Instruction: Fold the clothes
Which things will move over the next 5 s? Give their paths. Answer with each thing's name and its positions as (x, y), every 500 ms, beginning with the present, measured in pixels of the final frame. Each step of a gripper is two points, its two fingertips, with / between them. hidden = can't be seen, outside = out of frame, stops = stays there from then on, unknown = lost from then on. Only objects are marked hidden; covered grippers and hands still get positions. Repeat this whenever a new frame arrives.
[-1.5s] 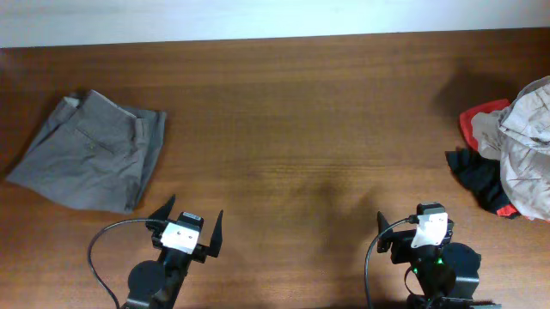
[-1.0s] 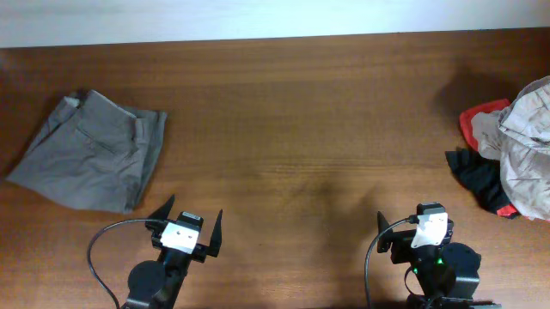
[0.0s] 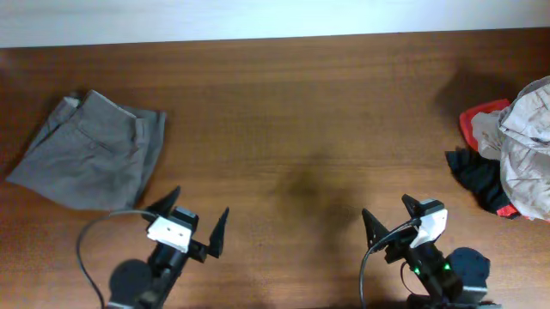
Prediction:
beige shorts: (524, 148) (524, 148) (524, 148) (524, 148) (523, 144) (491, 100) (445, 106) (401, 161) (409, 138) (404, 118) (407, 109)
robot's left gripper: (180, 188)/(226, 208) (180, 130)/(229, 149) (188, 124)/(236, 142) (188, 130)/(235, 148) (190, 130)/(237, 147) (192, 130)/(237, 147) (189, 130)/(235, 146) (190, 119)/(233, 134) (235, 127)/(269, 153) (255, 134)/(281, 162) (291, 147)/(313, 184)
robot's right gripper: (364, 211)/(402, 197) (381, 188)/(421, 182) (418, 142)/(463, 161) (548, 140)/outside outside (543, 29)/(544, 30) (457, 45)/(458, 45) (442, 64)/(443, 64) (435, 32)/(436, 32) (456, 2)/(457, 2) outside

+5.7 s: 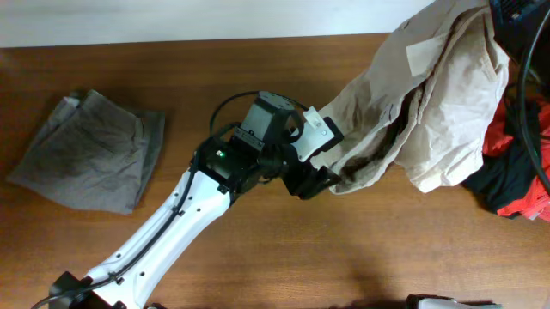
beige shorts: (419, 106) (385, 113) (351, 120) (307, 103) (329, 143) (337, 163) (335, 178) (323, 213) (316, 190) (309, 168) (305, 157)
robot's left gripper: (320, 154)/(337, 181) (303, 157)/(303, 157) (193, 72)/(193, 72) (135, 22)/(136, 22) (125, 66)/(126, 66) (132, 133)/(133, 133) (123, 122)/(124, 122) (122, 170)/(123, 170) (180, 82)/(181, 82) (194, 70)/(221, 75) (171, 79)/(205, 86)
robot's right gripper: outside outside (468, 63)/(469, 64) (466, 58)/(468, 58) (508, 108)/(509, 107) (491, 153)/(492, 153) (500, 153)/(501, 153) (514, 185)/(515, 185) (439, 115)/(440, 115) (392, 76)/(418, 87) (397, 96)/(424, 107)

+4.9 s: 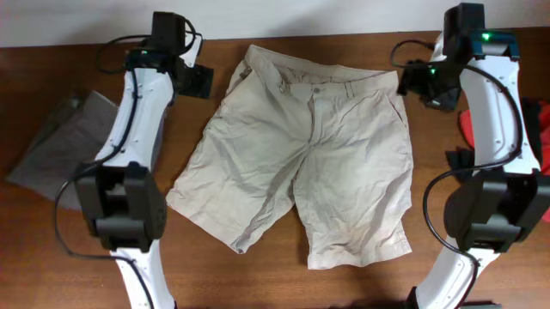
robot's left gripper: (173, 79)/(207, 86) (156, 82)/(192, 90) (172, 120)/(194, 121) (214, 182)/(215, 182) (211, 209)/(212, 208) (207, 165)/(222, 164) (220, 137)/(222, 137) (207, 181)/(207, 181) (207, 224)/(207, 224) (179, 166)/(193, 163) (187, 172)/(205, 172)
robot's right gripper: (397, 90)/(424, 102) (394, 97)/(430, 103) (414, 152)/(422, 154) (374, 212)/(374, 212) (392, 240)/(392, 240) (413, 198)/(416, 200) (381, 159)/(386, 161) (379, 163)/(383, 164) (380, 166)/(383, 168) stops

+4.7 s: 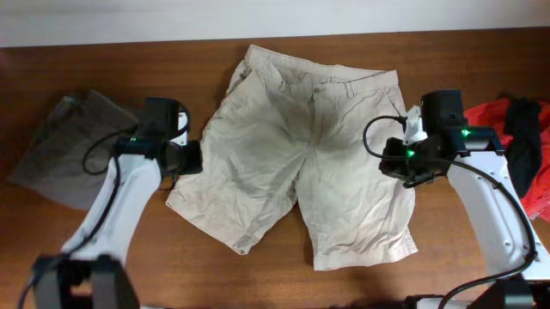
beige shorts: (307, 158) (307, 158) (304, 165) (302, 172) (302, 173) (302, 173) (296, 172) (284, 168) (282, 165) (286, 163) (289, 162)
robot's left gripper: (180, 163)/(197, 161) (186, 172)/(204, 172) (193, 187)/(193, 187) (192, 219)/(192, 219) (192, 114)/(206, 116) (218, 96)/(239, 104) (231, 110)/(231, 110) (201, 116)/(202, 116) (199, 116)/(200, 116) (194, 117)/(206, 117) (192, 118)/(207, 117)
robot's right gripper: (380, 167)/(383, 168) (380, 169)/(383, 171) (380, 171)/(383, 172) (380, 171)/(383, 172) (380, 171)/(384, 172) (369, 175)/(380, 179) (346, 181)/(359, 182) (356, 178)/(363, 180) (361, 210)/(361, 210) (396, 182)/(398, 183) (363, 169)/(368, 170)

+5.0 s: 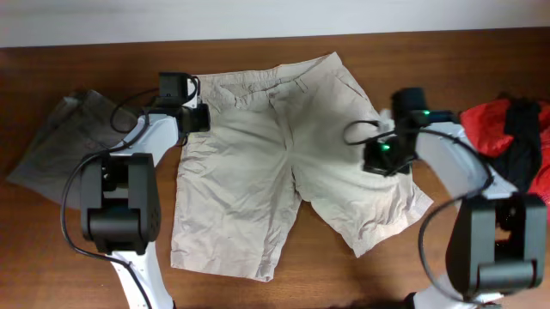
beige shorts: (289, 162) (289, 162) (289, 162) (289, 163) (289, 163) (289, 163) (282, 167) (273, 172) (270, 173) (279, 163) (287, 158)
robot's left gripper: (192, 118)/(207, 117) (190, 116)/(207, 116) (190, 115)/(207, 115) (195, 121)/(202, 121) (189, 123)/(204, 123) (198, 75)/(217, 79) (219, 105)/(223, 106) (181, 135)/(181, 135) (182, 135)/(182, 135) (185, 132)/(195, 130) (206, 119)/(220, 117)
robot's right gripper: (363, 169)/(368, 170) (293, 187)/(295, 187) (273, 221)/(273, 221) (320, 221)/(320, 221) (323, 209)/(323, 208) (334, 170)/(335, 170) (335, 177)/(335, 177) (340, 171)/(341, 171) (343, 183)/(343, 183) (378, 146)/(379, 146) (401, 123)/(402, 124)

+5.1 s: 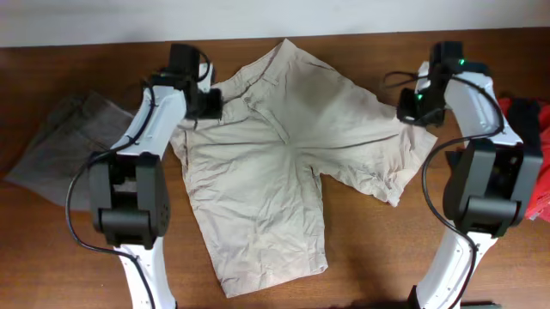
beige shorts: (288, 158) (288, 158) (288, 158) (288, 158) (291, 159) (308, 163) (327, 167) (327, 167) (327, 167) (319, 163) (305, 149)
robot's left gripper: (209, 108)/(223, 108) (194, 104)/(207, 106) (178, 109)/(190, 111) (173, 106)/(189, 109) (173, 104)/(192, 107) (173, 103)/(193, 106) (182, 90)/(206, 95) (246, 86)/(264, 96) (274, 107)/(280, 111) (268, 95)/(269, 95) (235, 98)/(236, 99)
robot's right gripper: (398, 118)/(401, 119) (328, 147)/(334, 147) (275, 185)/(281, 180) (299, 235)/(310, 229) (308, 232)/(314, 230) (359, 232)/(359, 232) (409, 208)/(411, 210) (375, 170)/(398, 179) (373, 168)/(397, 176) stops

